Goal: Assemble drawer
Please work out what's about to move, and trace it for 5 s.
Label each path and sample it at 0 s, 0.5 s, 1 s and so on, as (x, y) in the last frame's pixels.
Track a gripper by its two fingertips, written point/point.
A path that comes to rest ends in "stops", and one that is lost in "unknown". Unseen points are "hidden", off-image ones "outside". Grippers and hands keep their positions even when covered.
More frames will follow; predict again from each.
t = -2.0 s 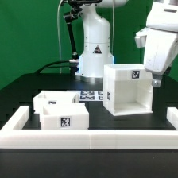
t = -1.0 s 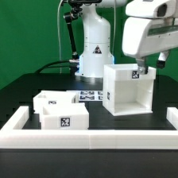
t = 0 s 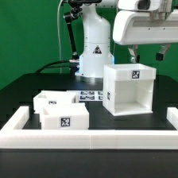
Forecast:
large white drawer housing: (128, 89) (128, 89) (127, 89) (125, 90) (126, 91) (131, 97) (136, 102) (138, 103) (140, 103) (142, 102) (145, 102)
gripper: (137, 61)/(157, 60) (135, 73)/(154, 71) (137, 74)/(151, 72) (144, 73)/(145, 73) (144, 73)/(145, 73) (153, 79)/(155, 79) (157, 82)/(158, 82) (161, 83)/(162, 83) (165, 84)/(167, 84) (164, 87)/(166, 87) (162, 87)/(164, 87)

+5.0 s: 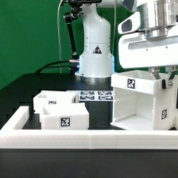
large white drawer housing: (145, 102) (149, 103) (154, 104) (158, 106) stops
gripper: (162, 87)/(164, 87) (156, 89)/(158, 90) (160, 89)/(161, 89) (163, 93)/(164, 94) (164, 93)/(167, 94) (158, 78)/(175, 78) (153, 75)/outside (137, 76)/(171, 73) (114, 78)/(145, 75) (79, 83)/(110, 80) (77, 90)/(106, 86)

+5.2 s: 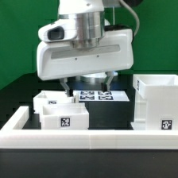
white drawer with round knob: (65, 118) (65, 118) (65, 118) (64, 118) (64, 118) (63, 118) (67, 117) (73, 118) (82, 119) (92, 120) (98, 121)
gripper: (72, 97)/(100, 93) (67, 107)/(94, 104) (67, 114)/(93, 112) (68, 119)/(94, 117) (76, 119)/(86, 118) (80, 119)/(82, 118) (83, 116)/(85, 116) (83, 116)/(84, 115) (86, 116)/(86, 115) (86, 116)/(87, 115) (90, 117)/(90, 116)

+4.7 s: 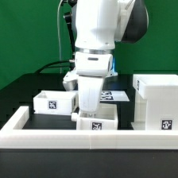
white drawer with round knob: (97, 121) (99, 122) (108, 121) (106, 121) (108, 122) (111, 123) (119, 123) (123, 123) (128, 123) (132, 123) (132, 123)
gripper: (89, 116)/(89, 115) (93, 117)/(93, 117) (101, 117)/(101, 117) (97, 118)/(97, 118) (98, 119)/(98, 119) (100, 119)/(100, 118) (109, 119)/(109, 118) (110, 120)/(110, 119) (116, 120)/(116, 119) (119, 120)/(118, 119) (122, 115)/(119, 109)

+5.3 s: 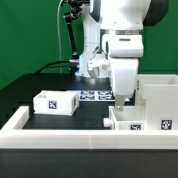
white drawer with round knob: (132, 123) (132, 123) (132, 123) (132, 123) (134, 123) (140, 123) (155, 123) stops
gripper: (117, 108)/(114, 99) (102, 109)/(99, 98) (100, 122)/(97, 109) (101, 130)/(99, 116) (112, 128)/(109, 117) (117, 129)/(113, 118) (132, 130)/(127, 119) (111, 129)/(109, 118) (78, 114)/(82, 105) (65, 100)/(70, 93) (61, 101)/(74, 93)

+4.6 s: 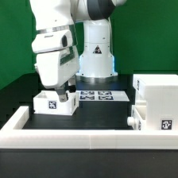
white drawer tray: (56, 103) (56, 103) (56, 103) (56, 103) (56, 103) (56, 103) (57, 103) (62, 101) (70, 100) (76, 100) (83, 100)
gripper: (64, 100)/(71, 93) (60, 100)/(74, 93) (53, 96)/(76, 92) (53, 96)/(78, 93) (59, 97)/(81, 96) (62, 104)/(83, 103) (71, 105)/(84, 105) (75, 105)/(76, 105) (91, 99)/(93, 99) (104, 95)/(106, 94) (100, 98)/(101, 97)

